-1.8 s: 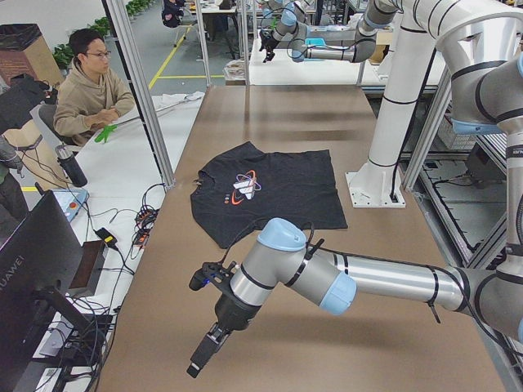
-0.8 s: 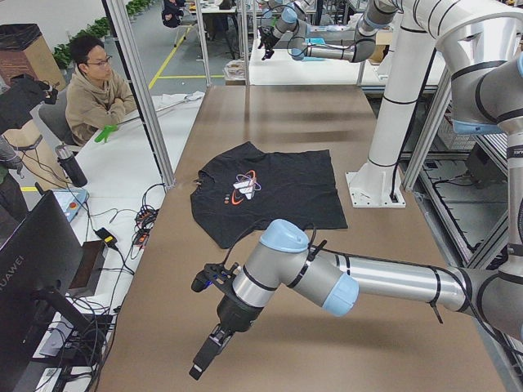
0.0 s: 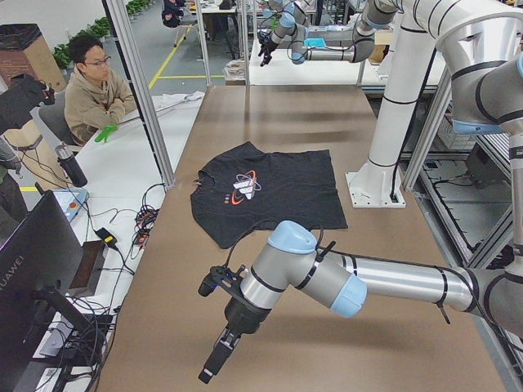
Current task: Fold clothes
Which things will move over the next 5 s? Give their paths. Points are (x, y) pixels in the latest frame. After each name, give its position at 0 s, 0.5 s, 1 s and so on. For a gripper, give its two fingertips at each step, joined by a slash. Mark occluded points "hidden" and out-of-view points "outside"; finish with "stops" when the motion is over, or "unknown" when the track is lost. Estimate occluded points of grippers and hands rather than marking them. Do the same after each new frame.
right gripper: (261, 66)/(266, 65) (254, 94)/(258, 93) (248, 122)/(251, 122) (246, 136)/(249, 136) (246, 141)/(249, 141) (247, 142)/(249, 142) (248, 143)/(249, 143) (247, 145)/(249, 145) (247, 148)/(248, 148) (246, 152)/(248, 152) (245, 155)/(247, 155)

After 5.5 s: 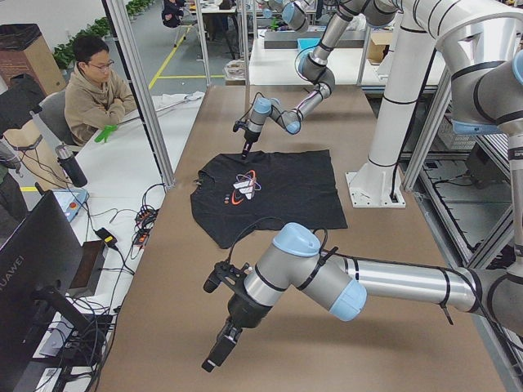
left gripper: (203, 367)/(210, 372) (204, 328)/(211, 332) (205, 289)/(211, 292) (207, 262)/(213, 264) (211, 252)/(217, 255) (214, 247)/(219, 250) (214, 247)/(219, 249) (215, 243)/(219, 245) (217, 233)/(220, 234) (218, 222)/(220, 223) (222, 211)/(224, 212)

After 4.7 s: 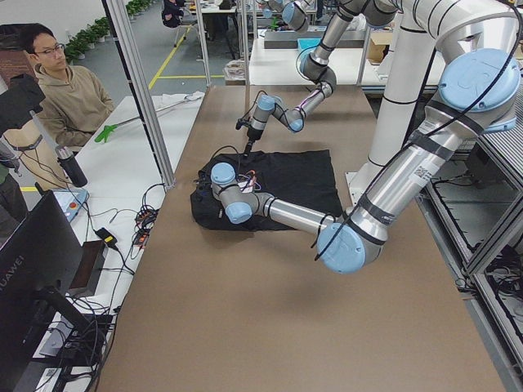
left gripper: (219, 216)/(221, 218) (224, 206)/(226, 207) (226, 206)/(228, 208) (228, 206)/(230, 208) (231, 206)/(234, 208) (239, 205)/(241, 207) (246, 204)/(249, 205) (241, 207)/(244, 209) (240, 209)/(242, 211) (241, 211)/(243, 213) (246, 212)/(250, 214)

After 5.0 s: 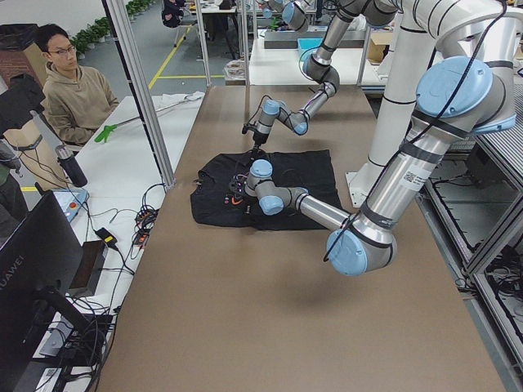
left gripper: (246, 212)/(249, 214) (257, 213)/(260, 215) (268, 214)/(271, 215) (278, 214)/(282, 216) (288, 214)/(292, 216) (294, 215)/(297, 216) (295, 216)/(298, 218) (296, 218)/(299, 220) (304, 220)/(307, 222) (320, 224)/(323, 225) (337, 227)/(339, 229)
right gripper: (252, 158)/(254, 158) (255, 157)/(257, 157) (258, 157)/(260, 157) (279, 154)/(281, 154) (302, 151)/(305, 151) (316, 150)/(319, 150) (319, 150)/(323, 150) (323, 151)/(326, 151) (326, 150)/(329, 150) stops

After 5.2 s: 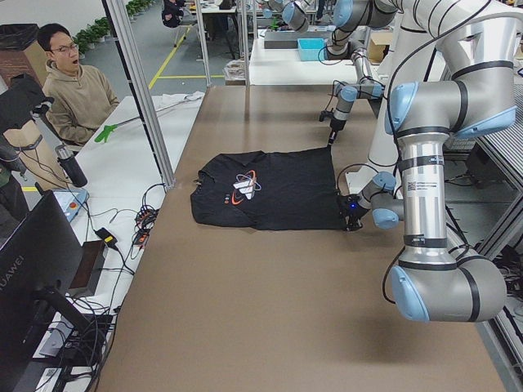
black printed T-shirt: (269, 190) (269, 190) (268, 190) (261, 189) (252, 189) (243, 189) (241, 189) (238, 189) (235, 189) stops
left gripper: (344, 229)/(346, 230) (343, 228)/(346, 230) (342, 215)/(344, 217) (319, 210)/(322, 211) (284, 208)/(287, 209) (250, 206)/(252, 207) (241, 207)/(243, 208) (227, 207)/(229, 209) (212, 207)/(215, 209) (207, 213)/(210, 215) (206, 217)/(210, 221)
right gripper: (328, 147)/(330, 147) (328, 147)/(330, 147) (324, 146)/(326, 146) (305, 141)/(307, 141) (278, 132)/(280, 132) (251, 123)/(253, 123) (246, 126)/(248, 126) (240, 129)/(242, 129) (234, 131)/(237, 131) (230, 135)/(234, 135) (225, 139)/(230, 138)

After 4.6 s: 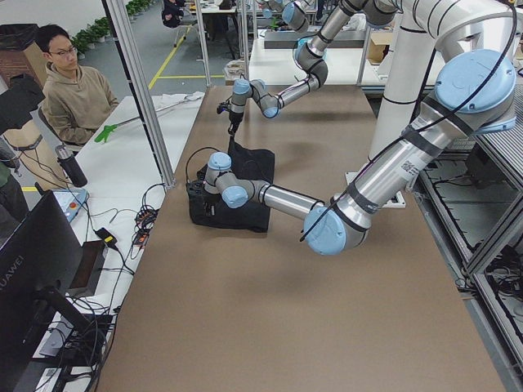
black printed T-shirt: (234, 189) (234, 191) (234, 191) (234, 191) (234, 191) (234, 191) (242, 188) (264, 182) (283, 177) (287, 178) (288, 179)
left gripper: (206, 215)/(209, 216) (206, 218)/(210, 222) (206, 218)/(210, 223) (206, 218)/(210, 223) (207, 214)/(211, 219) (208, 212)/(212, 216) (208, 211)/(212, 215) (209, 207)/(214, 211) (215, 204)/(221, 207) (243, 200)/(248, 203) (266, 205)/(273, 207)
right gripper: (230, 136)/(233, 136) (224, 140)/(229, 139) (238, 143)/(243, 142) (257, 146)/(261, 144) (266, 151)/(270, 150) (272, 153)/(274, 153) (281, 151)/(283, 151) (306, 147)/(309, 147) (326, 145)/(329, 145) (325, 150)/(329, 149) (315, 150)/(320, 149)

